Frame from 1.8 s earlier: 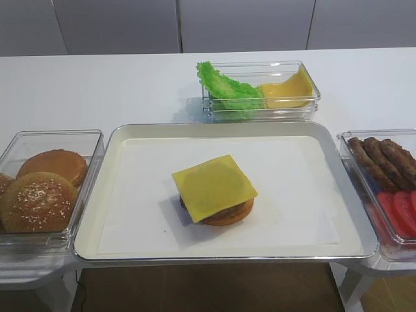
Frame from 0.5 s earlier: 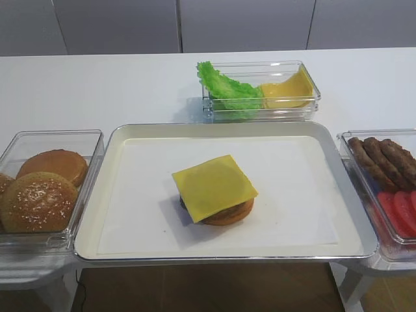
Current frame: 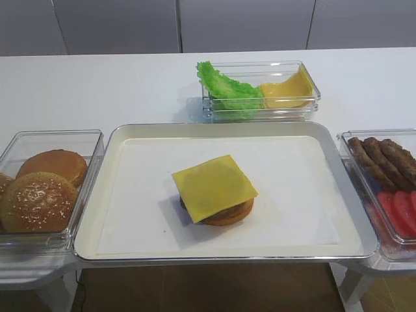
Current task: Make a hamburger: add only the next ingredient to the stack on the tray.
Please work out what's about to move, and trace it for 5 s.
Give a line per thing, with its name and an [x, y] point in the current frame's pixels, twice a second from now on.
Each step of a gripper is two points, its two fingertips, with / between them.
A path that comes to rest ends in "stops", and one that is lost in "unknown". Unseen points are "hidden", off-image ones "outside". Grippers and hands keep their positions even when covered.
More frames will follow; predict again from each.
sesame top bun: [0, 196] [0, 196] [0, 196] [0, 196] [0, 196] [0, 194] [0, 191] [0, 157] [33, 103] [113, 101] [169, 124]
robot's left gripper: outside outside outside outside outside outside outside outside outside [109, 76]/[114, 72] [162, 121]/[167, 116]

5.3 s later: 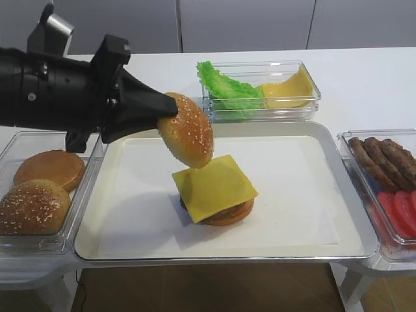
sesame top bun: [185, 130] [198, 139] [217, 170] [225, 163] [226, 167] [226, 168] [224, 169] [220, 172] [214, 176] [211, 177] [210, 178]
robot's left gripper: [170, 116]/[174, 109] [182, 124]/[186, 118] [201, 157]/[206, 151] [212, 142]/[216, 137] [212, 155]/[216, 149] [212, 155]/[216, 149] [208, 158]/[218, 145] [206, 162]/[221, 142] [195, 169]/[215, 148] [187, 174]/[210, 156] [185, 175]/[207, 158]

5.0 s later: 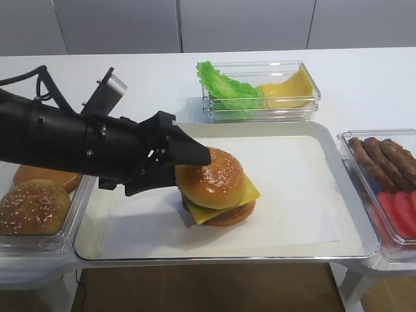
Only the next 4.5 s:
robot's left gripper: [185, 175]/[207, 158] [189, 183]/[213, 167] [184, 181]/[211, 165] [165, 166]/[197, 154] [129, 151]/[162, 143] [22, 168]/[59, 167] outside outside stops

